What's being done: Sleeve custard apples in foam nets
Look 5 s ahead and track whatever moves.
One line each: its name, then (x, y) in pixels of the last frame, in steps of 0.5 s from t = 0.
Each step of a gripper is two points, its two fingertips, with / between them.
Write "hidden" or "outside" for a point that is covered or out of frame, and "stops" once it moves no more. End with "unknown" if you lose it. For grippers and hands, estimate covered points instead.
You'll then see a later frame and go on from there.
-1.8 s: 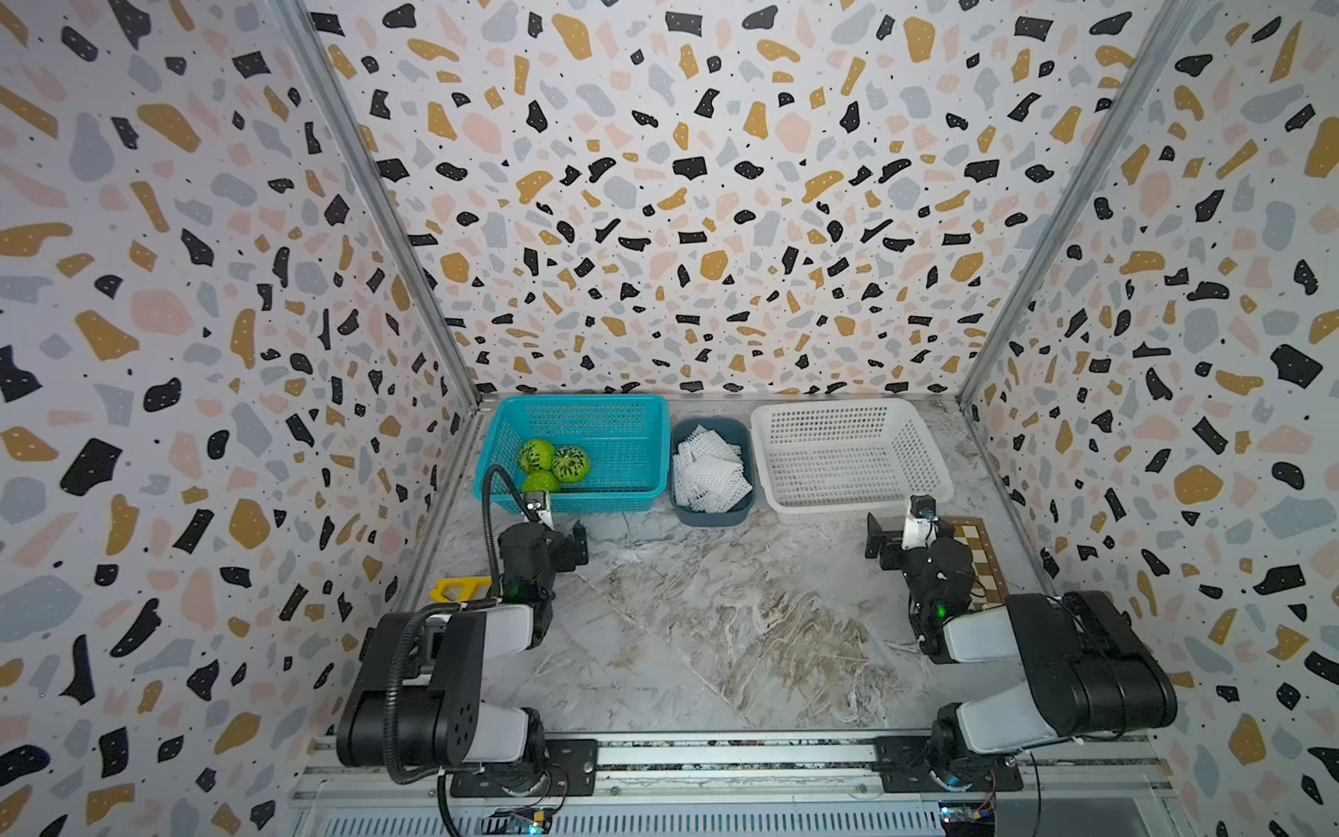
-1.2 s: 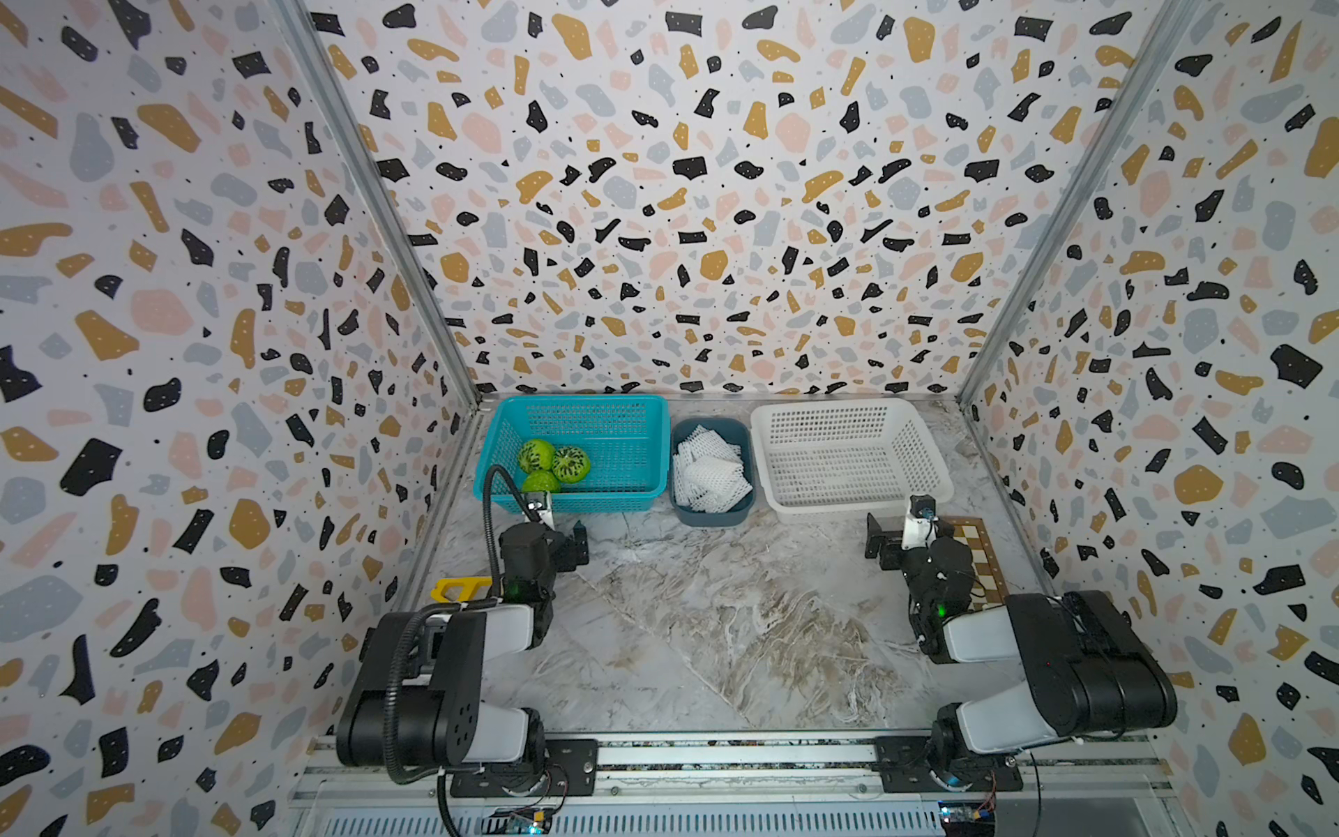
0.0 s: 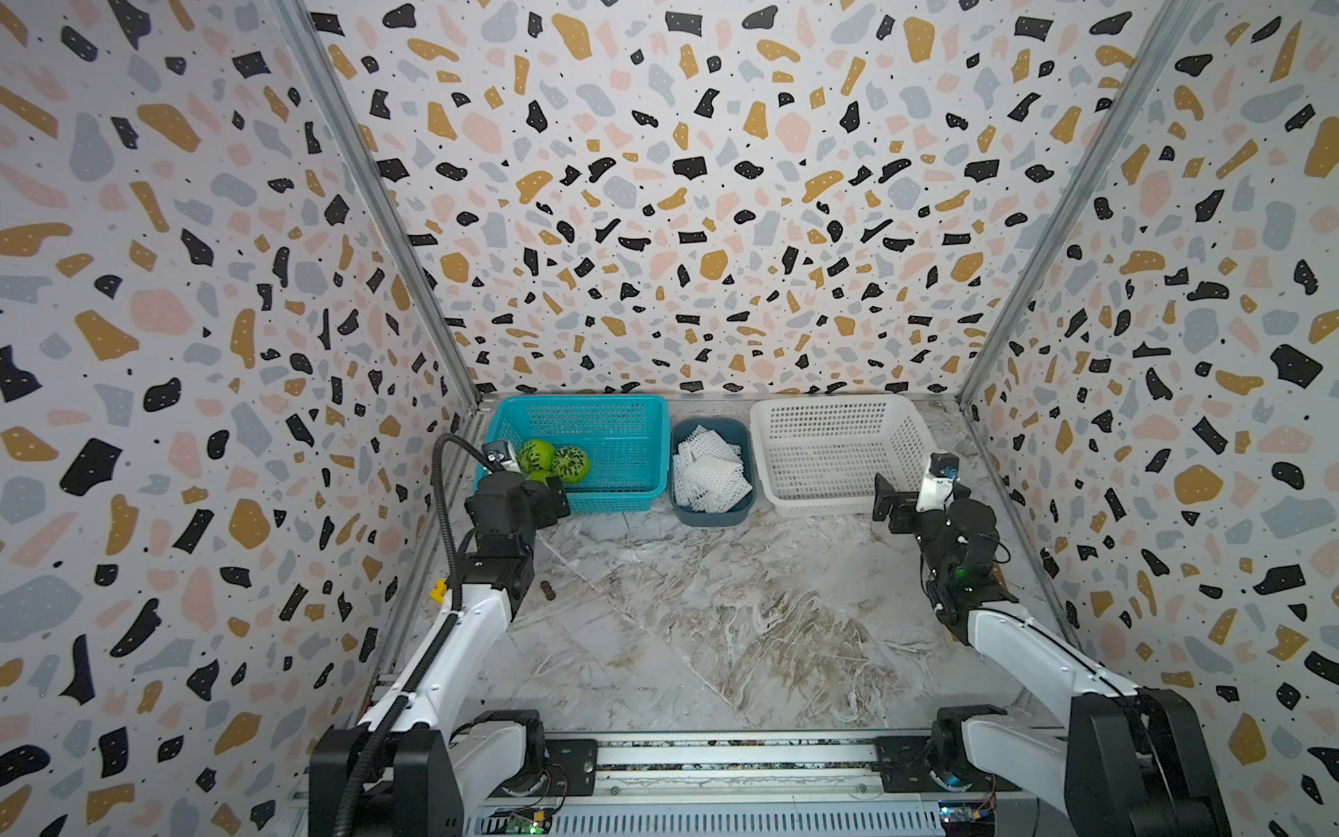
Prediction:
green custard apple: (571, 462) (571, 462) (571, 462) (571, 462) (571, 462) (573, 464) (592, 434) (655, 482) (707, 536) (728, 569) (741, 587)
left gripper: (554, 475)/(565, 498) (574, 445)/(565, 467) (588, 430)/(565, 452) (594, 439)/(565, 462) (598, 447)/(565, 471) (595, 454)/(562, 472) (606, 423)/(586, 444) (664, 471)/(655, 490) (713, 527)/(711, 544) (734, 562)/(732, 579) (748, 583)/(746, 600)
right gripper: (877, 475)/(875, 515) (847, 483)/(854, 517) (824, 492)/(837, 524) (813, 505)/(826, 536) (802, 515)/(818, 546) (801, 515)/(818, 546) (801, 513)/(821, 548) (788, 526)/(791, 567) (769, 540)/(759, 591) (746, 550)/(736, 615) (732, 559)/(720, 624)

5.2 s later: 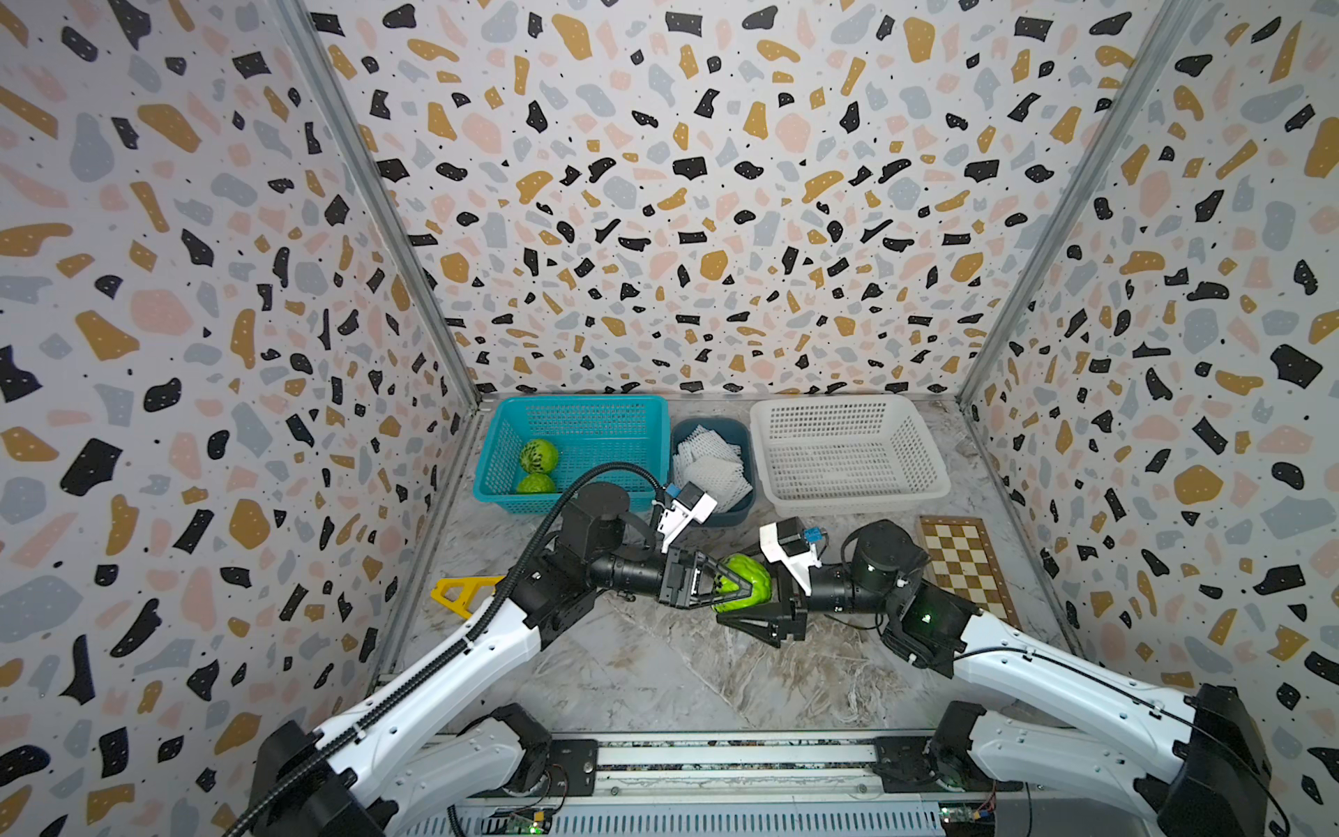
green custard apple: (741, 586) (743, 548) hidden hidden (759, 588) (751, 580) stops
left gripper: (749, 582)/(747, 598) (695, 565)/(690, 584) (674, 578)/(672, 596) (675, 581)/(671, 600) (676, 585)/(670, 604) (676, 580)/(672, 598) (704, 527)/(698, 548) (731, 493)/(711, 503) (738, 484)/(715, 489) (739, 483)/(716, 488) (732, 496)/(709, 500)
right gripper: (732, 561)/(718, 617) (739, 527)/(720, 565) (736, 569)/(730, 596) (735, 571)/(734, 600) (733, 573)/(738, 604) (728, 557)/(745, 584) (779, 558)/(799, 593) (792, 565)/(813, 601) stops

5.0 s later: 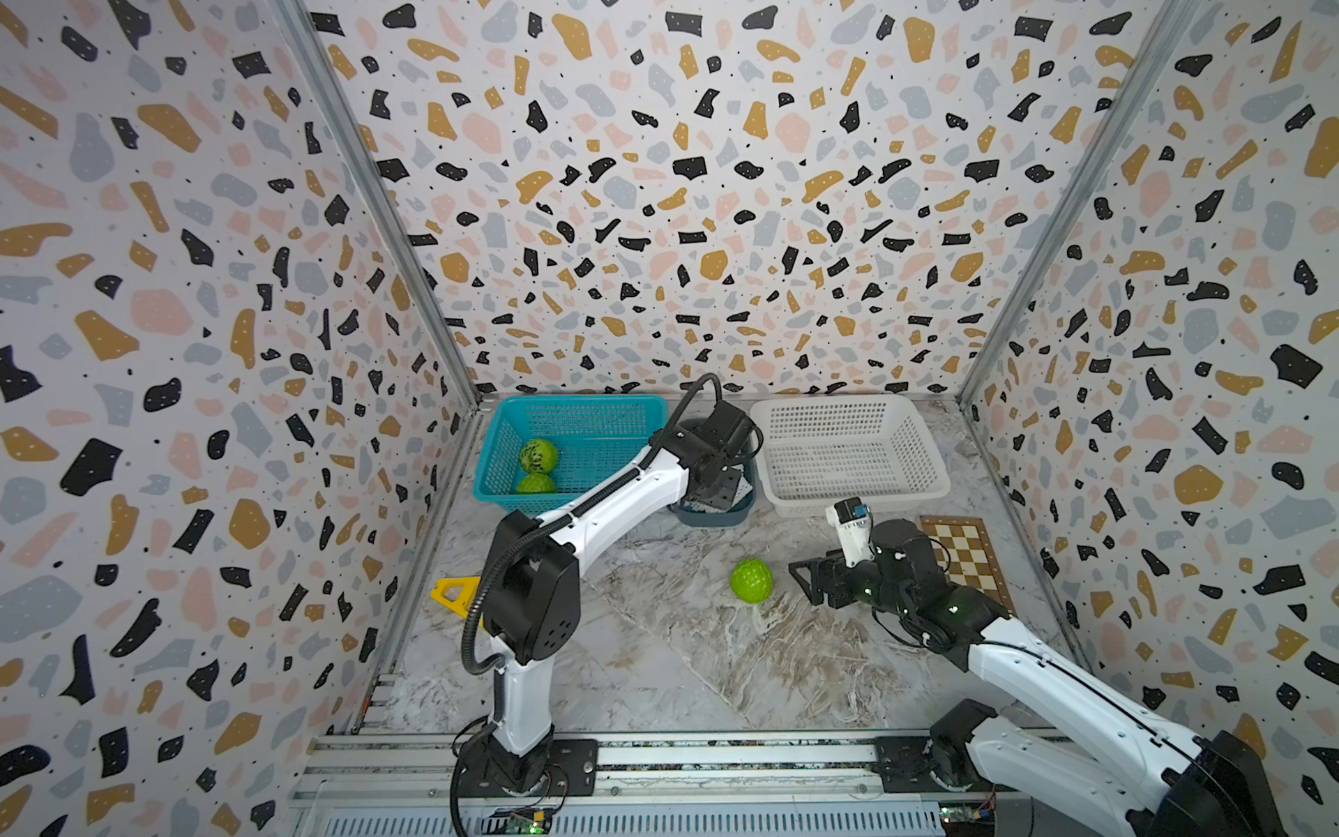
white foam net: hidden hidden hidden hidden hidden (718, 483) (718, 477) (718, 480) (725, 508) (729, 510) (732, 496)
right gripper: (789, 565)/(812, 601) (791, 565)/(812, 601) (795, 561)/(816, 596) (794, 561)/(816, 598) (793, 561)/(816, 598) (793, 561)/(816, 597) (792, 561)/(815, 598) (786, 559)/(811, 594) (776, 553)/(810, 588) (770, 544)/(806, 579) (767, 532)/(799, 566)

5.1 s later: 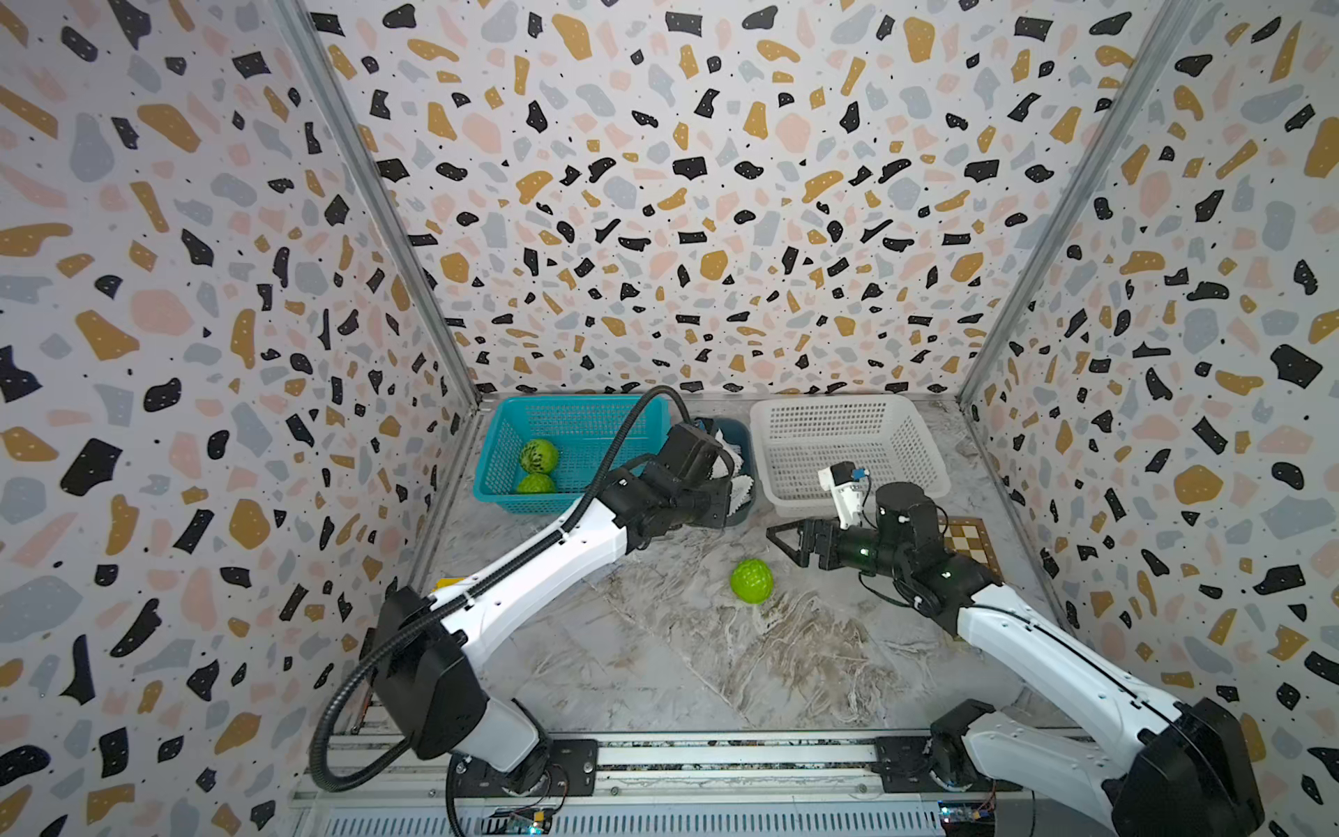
white foam net: (732, 492) (729, 488) (728, 488) (731, 488) (742, 490) (777, 495) (776, 536) (772, 570) (772, 569) (773, 562) (776, 559)
left gripper: (730, 498)/(726, 504) (730, 491)/(726, 497) (730, 490)/(726, 496) (730, 489)/(726, 496) (724, 477)/(720, 494) (733, 477)/(725, 497) (748, 516)/(742, 531) (760, 548)/(756, 559) stops
right gripper: (766, 529)/(797, 563) (753, 496)/(775, 524) (735, 479)/(751, 502) (740, 483)/(748, 494) (764, 481)/(770, 490) (792, 486)/(798, 495) (794, 525)/(798, 533) (793, 557)/(795, 566) (795, 557)/(797, 565) (800, 551)/(802, 560) (805, 546)/(807, 557)

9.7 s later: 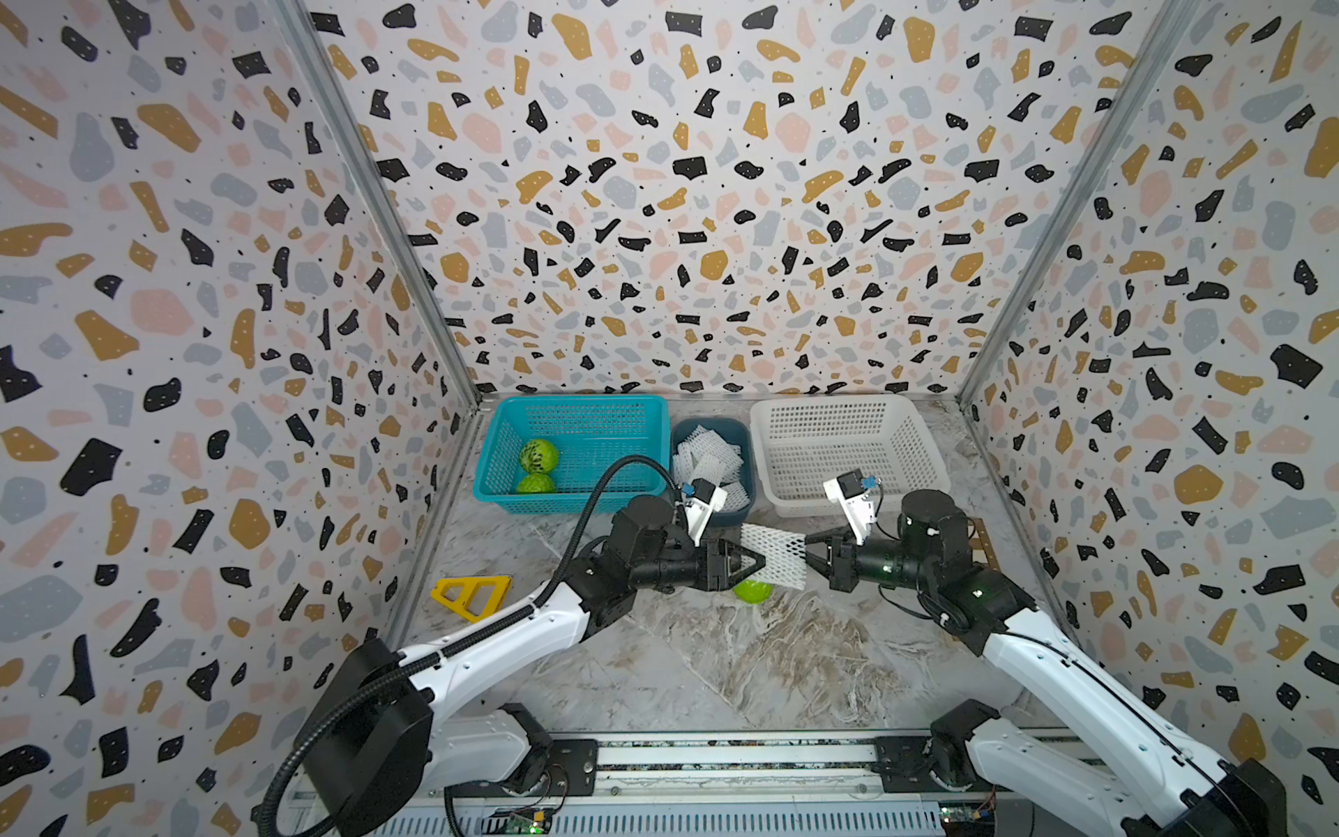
white foam net: (772, 557) (774, 559) (768, 567) (771, 565) (774, 562) (775, 556) (776, 550) (784, 549) (791, 552) (790, 536) (792, 521)
left gripper: (766, 559)/(761, 565) (761, 559)/(759, 565) (768, 559)/(766, 565) (764, 559)/(762, 565) (762, 558)/(760, 564) (762, 552)/(760, 558) (763, 546)/(761, 553) (772, 540)/(770, 547) (782, 533)/(780, 539) (775, 521)/(773, 527) (770, 513)/(768, 519)
right gripper: (803, 542)/(803, 559) (808, 544)/(808, 561) (797, 552)/(797, 567) (803, 548)/(803, 565) (808, 544)/(810, 564) (811, 544)/(823, 569) (815, 544)/(836, 574) (817, 545)/(827, 574) (816, 554)/(813, 577) (809, 547)/(800, 568) (811, 535)/(798, 558)

